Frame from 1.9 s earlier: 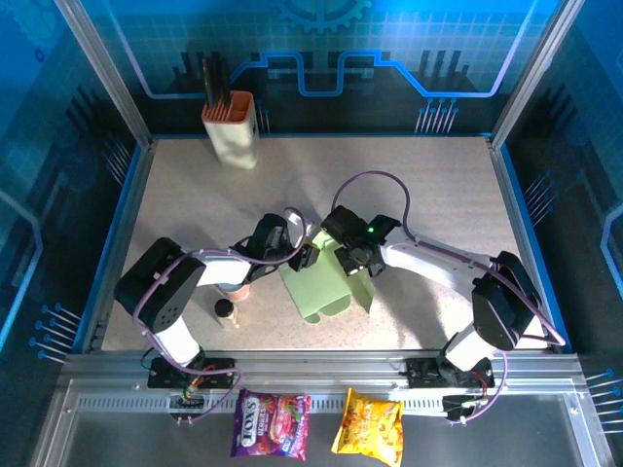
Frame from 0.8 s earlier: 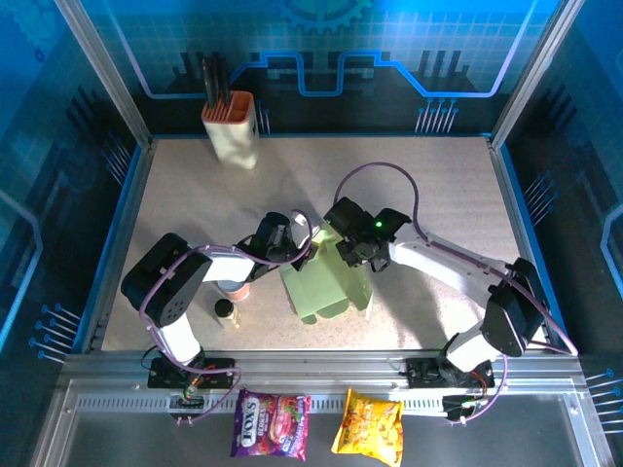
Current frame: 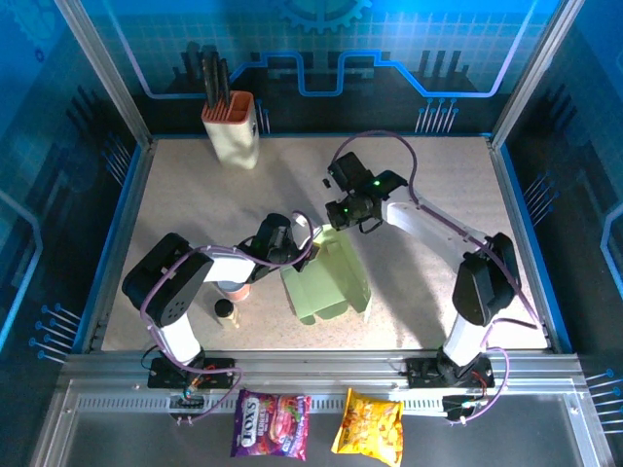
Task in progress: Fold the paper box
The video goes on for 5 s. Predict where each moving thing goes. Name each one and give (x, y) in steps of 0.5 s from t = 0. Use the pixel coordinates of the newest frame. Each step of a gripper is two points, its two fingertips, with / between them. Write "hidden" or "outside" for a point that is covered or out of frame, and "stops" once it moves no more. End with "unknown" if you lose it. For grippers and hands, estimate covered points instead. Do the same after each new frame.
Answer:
robot's left gripper: (319, 246)/(319, 247) (319, 247)/(320, 247) (319, 247)/(320, 247) (319, 247)/(320, 247) (319, 246)/(320, 247) (317, 247)/(320, 249) (312, 238)/(319, 246) (297, 218)/(308, 225) (309, 231)/(317, 240) (316, 237)/(323, 246) (318, 239)/(324, 250)
robot's right gripper: (335, 220)/(340, 218) (329, 226)/(332, 225) (335, 213)/(343, 212) (348, 231)/(358, 230) (339, 240)/(349, 239) (338, 244)/(346, 244) stops

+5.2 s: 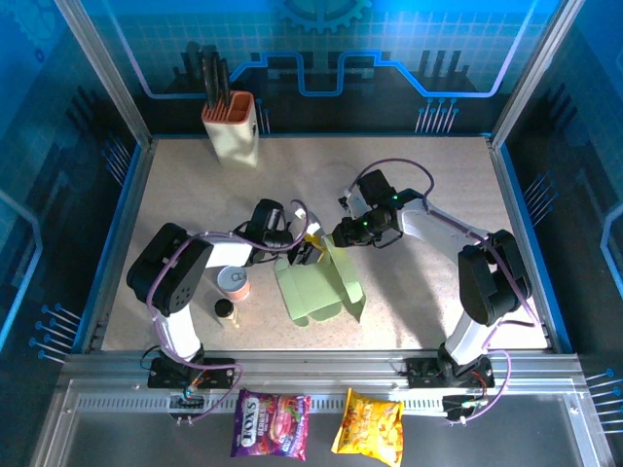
robot's left gripper: (319, 241)/(325, 252) (320, 243)/(326, 253) (322, 244)/(325, 249) (322, 246)/(323, 248) (322, 245)/(327, 250) (323, 243)/(326, 248) (322, 241)/(328, 248) (315, 249)/(323, 257) (319, 247)/(324, 253) (322, 248)/(324, 249) (309, 250)/(319, 260)

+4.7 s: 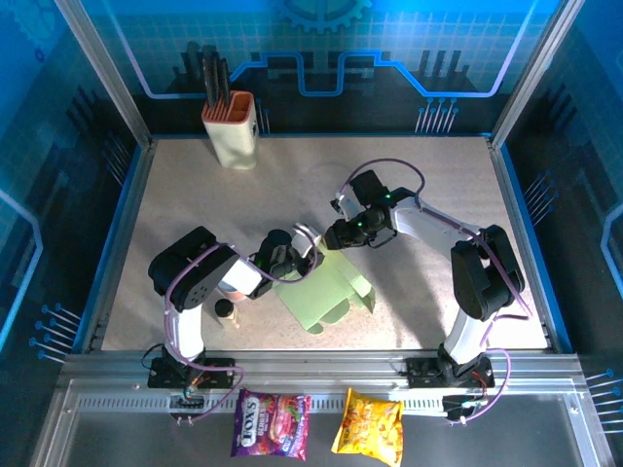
light green paper box: (322, 286) (324, 286) (326, 285) (325, 285) (323, 286) (325, 284) (329, 279) (325, 273) (323, 269) (326, 267) (328, 266)
robot's left gripper: (320, 245)/(325, 250) (308, 247)/(318, 258) (295, 242)/(307, 252) (291, 246)/(303, 256) (291, 247)/(303, 256) (291, 245)/(303, 255) (270, 229)/(284, 236) (229, 219)/(245, 217) (226, 227)/(239, 219) (236, 223)/(249, 215) (274, 232)/(286, 228)
robot's right gripper: (327, 247)/(337, 246) (323, 240)/(339, 237) (310, 237)/(333, 228) (307, 249)/(327, 240) (314, 253)/(328, 245) (314, 249)/(325, 241) (314, 248)/(321, 237) (302, 251)/(303, 238) (295, 253)/(295, 239) (288, 243)/(292, 221) (326, 223)/(331, 219)

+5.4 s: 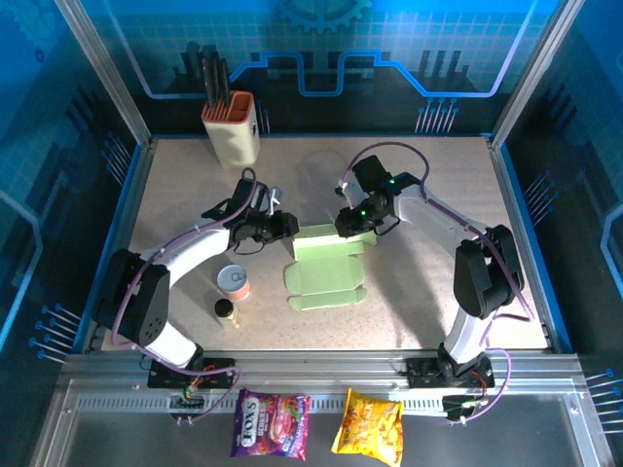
robot's right gripper: (340, 232)/(345, 231) (342, 235)/(348, 233) (342, 237)/(349, 235) (344, 230)/(354, 229) (347, 236)/(363, 237) (340, 235)/(355, 239) (341, 232)/(357, 237) (340, 232)/(357, 237) (338, 235)/(347, 240) (340, 233)/(347, 237) (353, 238)/(367, 244)

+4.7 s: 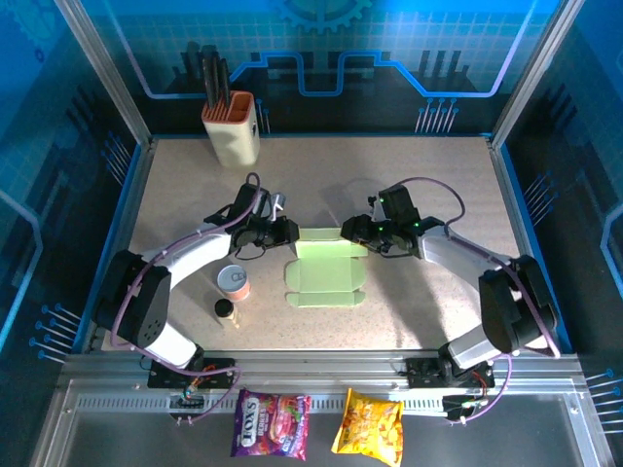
light green paper box: (328, 266) (328, 264) (327, 261) (327, 261) (327, 260) (329, 256) (331, 254) (331, 253) (331, 253) (334, 256) (336, 257)
robot's right gripper: (343, 234)/(354, 240) (358, 250)/(372, 256) (352, 243)/(367, 249) (351, 239)/(366, 246) (354, 240)/(371, 248) (351, 233)/(361, 238) (350, 232)/(363, 238) (353, 226)/(363, 230) (354, 224)/(366, 228) (366, 228)/(382, 229) (366, 235)/(382, 235)

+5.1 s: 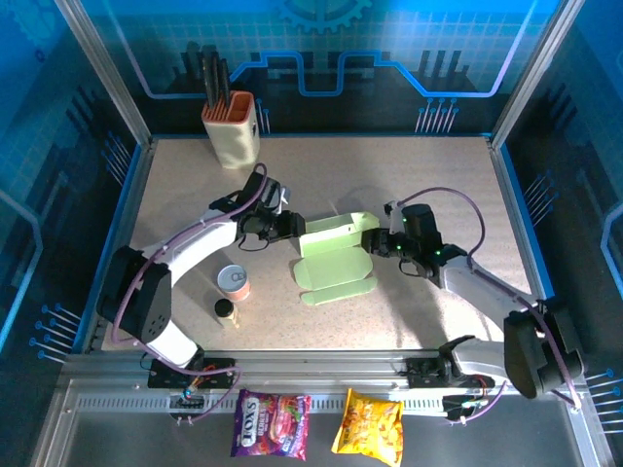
robot's right gripper: (364, 236)/(377, 236) (360, 237)/(370, 239) (360, 237)/(371, 240) (358, 235)/(368, 238) (352, 230)/(358, 233) (346, 230)/(351, 232) (344, 235)/(348, 237) (354, 226)/(362, 229) (363, 221)/(378, 220) (362, 216)/(365, 215) (359, 219)/(359, 219)

